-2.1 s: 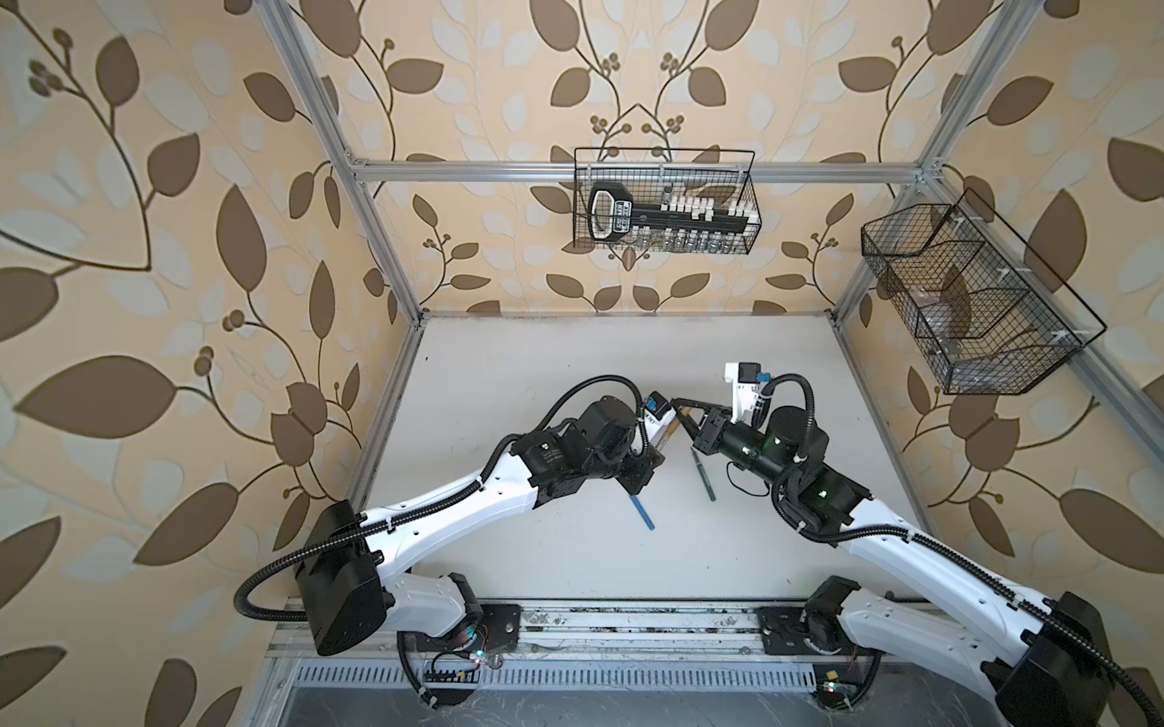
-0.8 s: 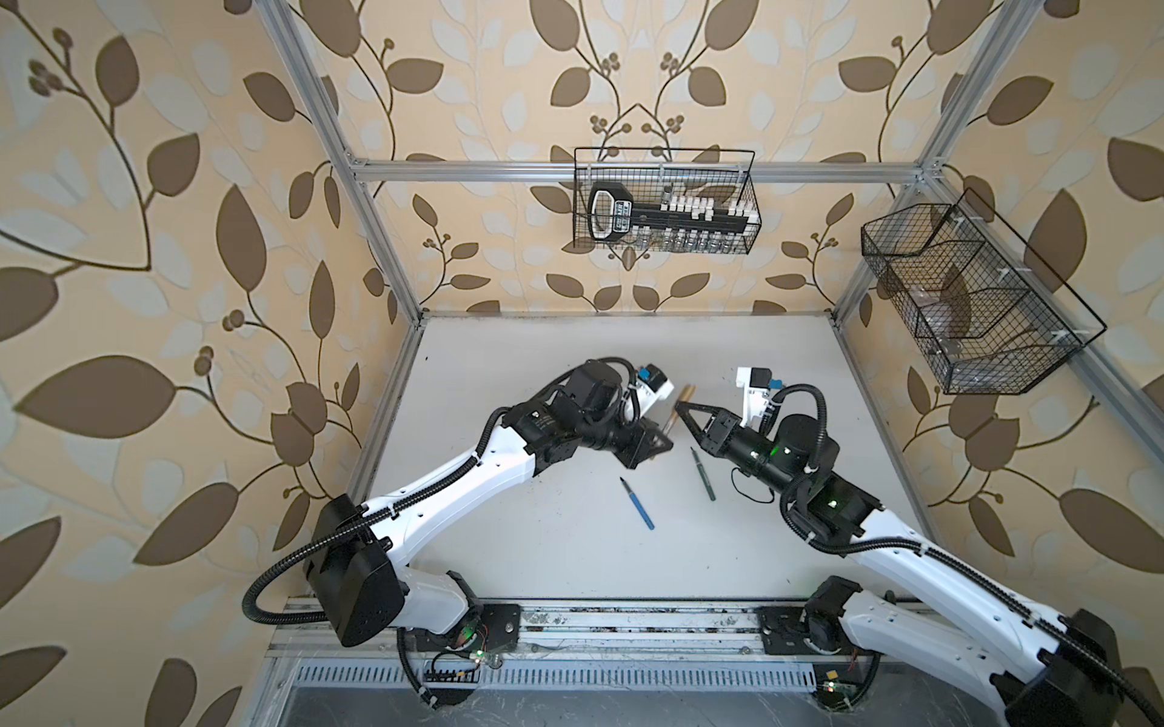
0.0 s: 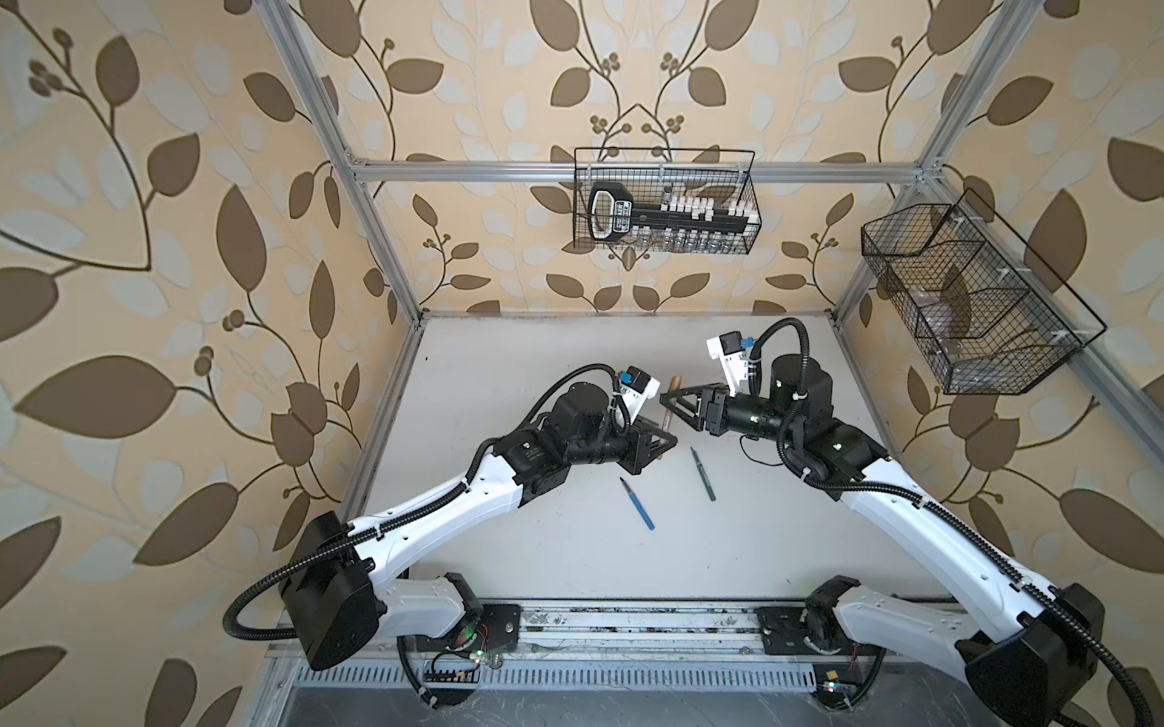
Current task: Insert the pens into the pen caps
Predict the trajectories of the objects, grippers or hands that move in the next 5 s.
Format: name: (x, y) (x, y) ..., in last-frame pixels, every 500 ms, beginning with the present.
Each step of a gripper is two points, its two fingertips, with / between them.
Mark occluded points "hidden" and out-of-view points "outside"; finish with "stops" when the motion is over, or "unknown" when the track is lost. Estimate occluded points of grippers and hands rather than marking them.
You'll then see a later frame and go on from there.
tan pen: (666, 418) (666, 420) (666, 421) (667, 424) (667, 427) (667, 429) (659, 430) (649, 435) (683, 423) (730, 428) (767, 433)
tan pen cap: (673, 389) (673, 389) (673, 389) (676, 390) (677, 395) (675, 399) (667, 406) (660, 413) (690, 400) (731, 406) (762, 412)
robot's left gripper: (671, 438)/(674, 440) (666, 436)/(674, 440) (664, 426)/(678, 434) (671, 427)/(675, 429) (673, 429)/(676, 431) (673, 428)/(676, 430) (664, 425)/(668, 427) (653, 429)/(656, 432) (637, 383)/(656, 394) (580, 404)/(624, 417) (567, 459)/(611, 460)
robot's right gripper: (662, 398)/(673, 395) (659, 400)/(661, 400) (661, 399)/(662, 399) (662, 402)/(663, 401) (670, 384)/(678, 383) (666, 389)/(667, 389) (663, 396)/(664, 395) (653, 401)/(654, 401) (688, 390)/(690, 390) (724, 372)/(727, 373) (760, 405)/(763, 404)

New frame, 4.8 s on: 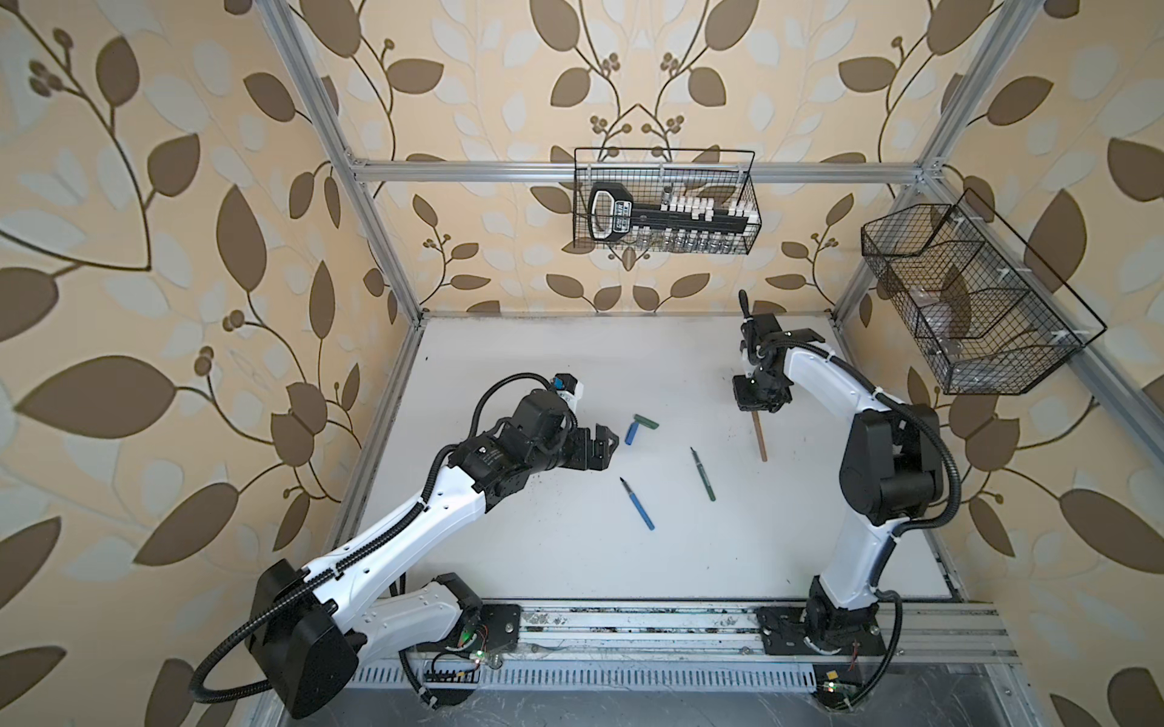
robot's left gripper: (573, 436)/(616, 441) (571, 469)/(615, 468) (570, 483)/(617, 482) (602, 496)/(643, 493) (619, 498)/(652, 495) (623, 502)/(645, 500) (633, 484)/(636, 484) (633, 481)/(647, 486) (631, 481)/(653, 482) (643, 505)/(662, 506) (646, 509)/(657, 510)
robot's right gripper: (750, 407)/(753, 407) (763, 408)/(769, 407) (758, 392)/(778, 391) (696, 432)/(718, 430) (718, 451)/(738, 452) (724, 452)/(742, 456) (727, 447)/(744, 453) (728, 449)/(745, 456) stops

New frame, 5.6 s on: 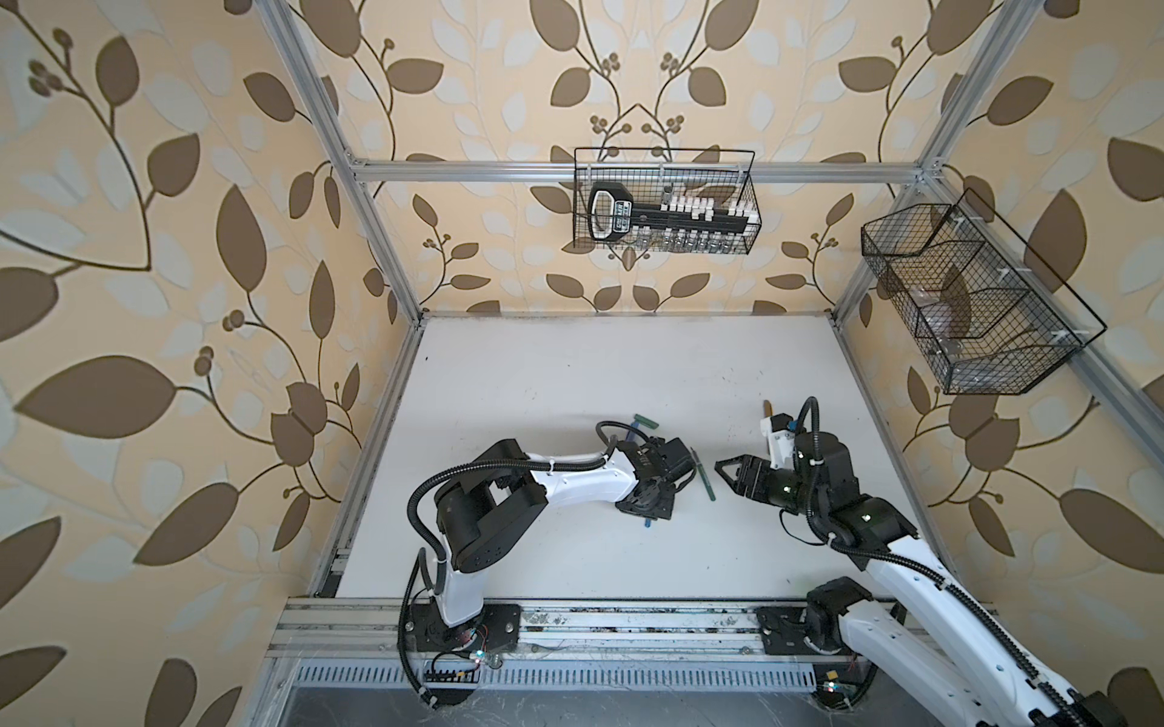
blue pen: (651, 498) (643, 498) (639, 498) (638, 498) hidden hidden hidden hidden (628, 503) stops
robot's left gripper: (649, 507)/(653, 508) (638, 503)/(654, 508) (630, 509)/(647, 511) (637, 509)/(641, 510) (652, 496)/(656, 497) (656, 492)/(661, 493) (656, 491)/(661, 492) (657, 488)/(663, 489) (640, 485)/(657, 488) (599, 513)/(624, 510) (601, 504)/(626, 498)
robot's right gripper: (717, 466)/(736, 472) (717, 466)/(738, 471) (718, 465)/(740, 470) (712, 467)/(733, 473) (676, 471)/(697, 476) (662, 469)/(682, 475) (652, 463)/(667, 468) (650, 462)/(660, 466) (649, 447)/(662, 449) (686, 462)/(704, 464) (712, 466)/(731, 470)

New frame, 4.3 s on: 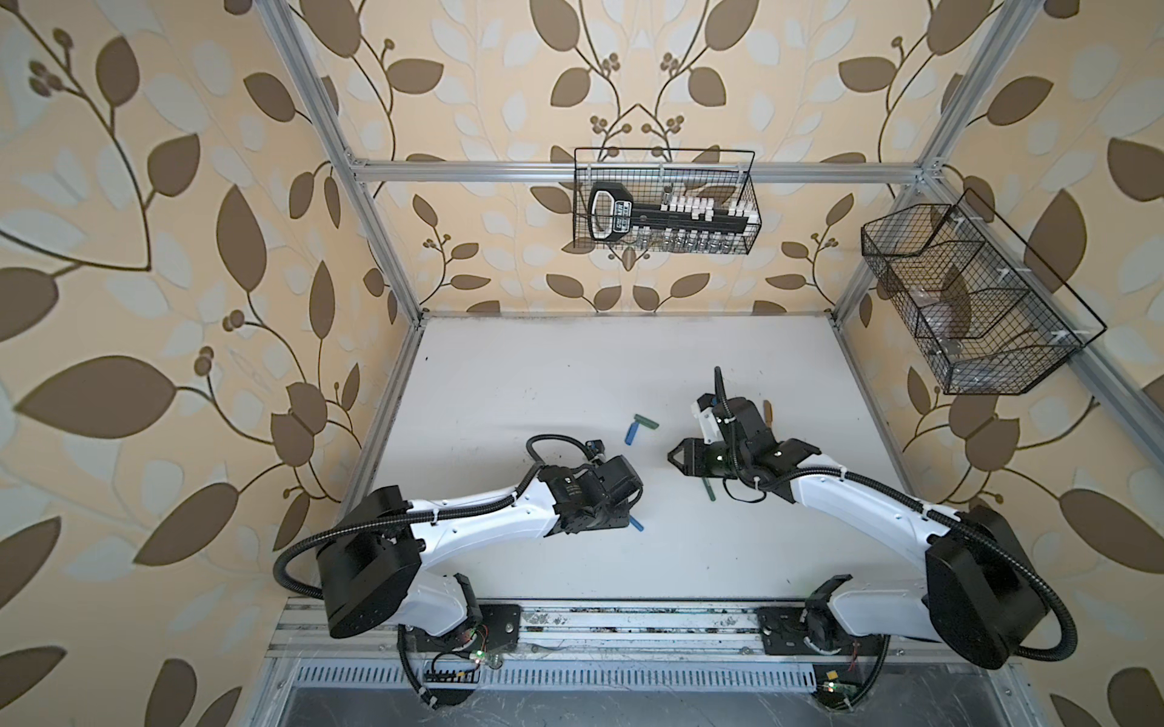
blue pen: (620, 509) (624, 507) (630, 504) (639, 497) (642, 495) (645, 497) stops
robot's left gripper: (600, 510)/(622, 508) (601, 511)/(627, 506) (613, 486)/(629, 483) (644, 473)/(648, 473) (638, 479)/(656, 485) (631, 498)/(649, 500) (639, 508)/(654, 509) (637, 512)/(650, 514) (642, 512)/(652, 513) (652, 512)/(657, 513) (652, 514)/(655, 515)
robot's right gripper: (669, 457)/(686, 458) (710, 461)/(729, 465) (712, 467)/(730, 472) (720, 466)/(736, 471) (723, 466)/(740, 471) (719, 464)/(735, 469) (716, 466)/(733, 472) (714, 466)/(730, 472) (708, 469)/(725, 474) (688, 487)/(707, 491) (665, 481)/(683, 485)

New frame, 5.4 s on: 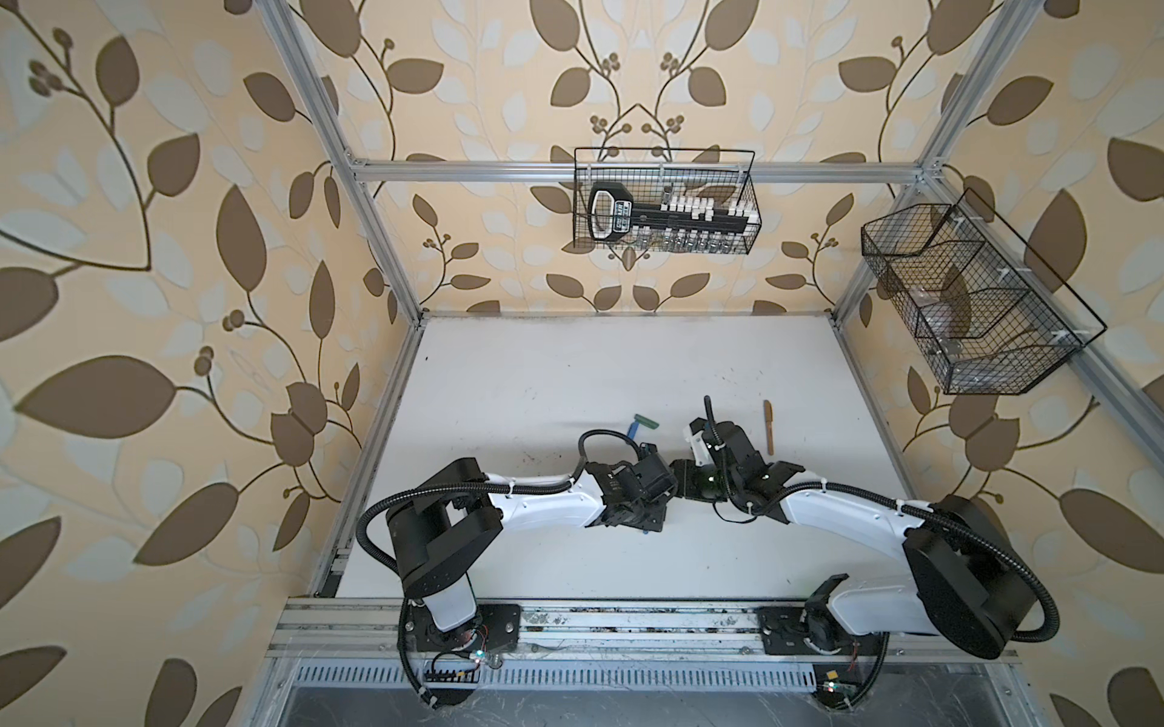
blue pen: (646, 503) hidden hidden (638, 509) (607, 533) (604, 536) (604, 536) (604, 536) hidden hidden hidden
robot's left gripper: (648, 512)/(653, 514) (650, 505)/(655, 506) (649, 499)/(655, 501) (647, 495)/(653, 497) (582, 506)/(601, 502) (578, 530)/(601, 522) (581, 521)/(615, 513) (585, 527)/(619, 534) (586, 545)/(612, 554) (594, 548)/(610, 553) (605, 547)/(610, 549)
robot's right gripper: (657, 480)/(675, 483) (645, 475)/(661, 480) (640, 470)/(652, 475) (640, 469)/(648, 472) (656, 471)/(673, 472) (678, 471)/(697, 473) (693, 471)/(712, 474) (692, 473)/(710, 476) (691, 474)/(708, 477) (687, 478)/(705, 481) (671, 484)/(689, 486)

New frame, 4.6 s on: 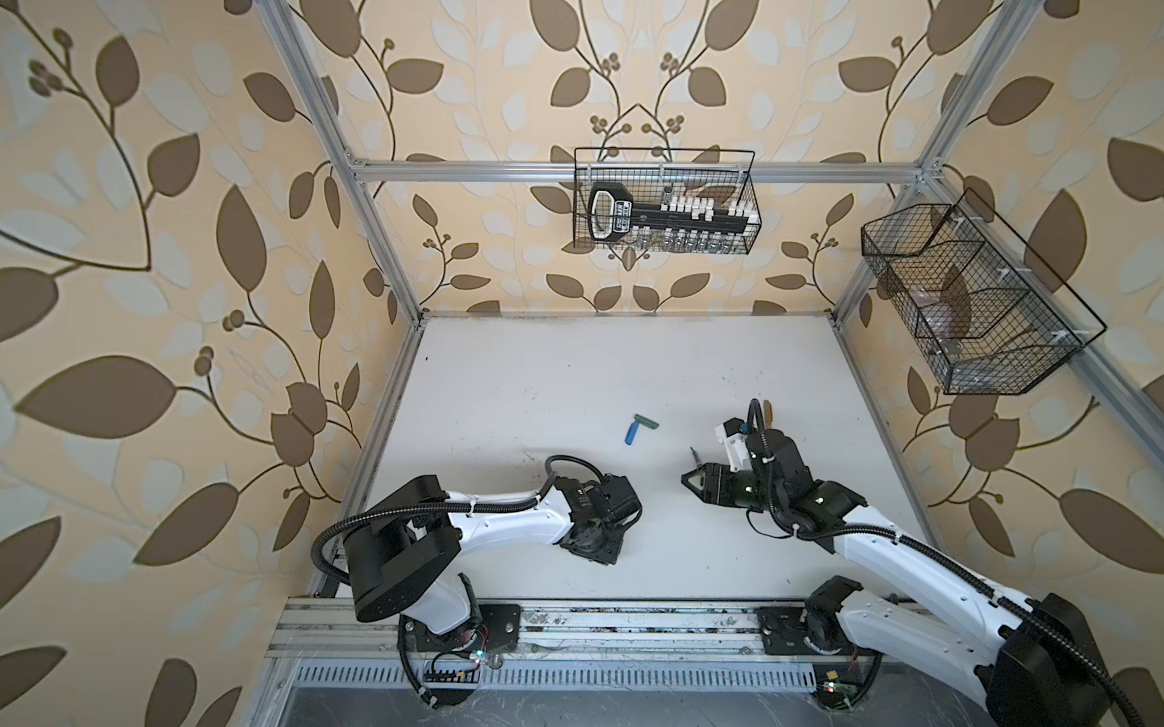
robot's left gripper: (595, 548)/(608, 553) (605, 547)/(610, 548) (614, 532)/(618, 533) (617, 524)/(621, 525) (618, 519)/(622, 521) (617, 516)/(622, 517) (617, 511)/(627, 515) (591, 491)/(631, 502) (613, 482)/(649, 493) (634, 487)/(653, 493) (637, 491)/(648, 494)
robot's right gripper: (683, 479)/(701, 482) (666, 487)/(684, 490) (639, 501)/(657, 504) (623, 488)/(640, 492) (615, 490)/(630, 494) (614, 489)/(623, 492) (615, 489)/(618, 490) (630, 460)/(632, 462) stops

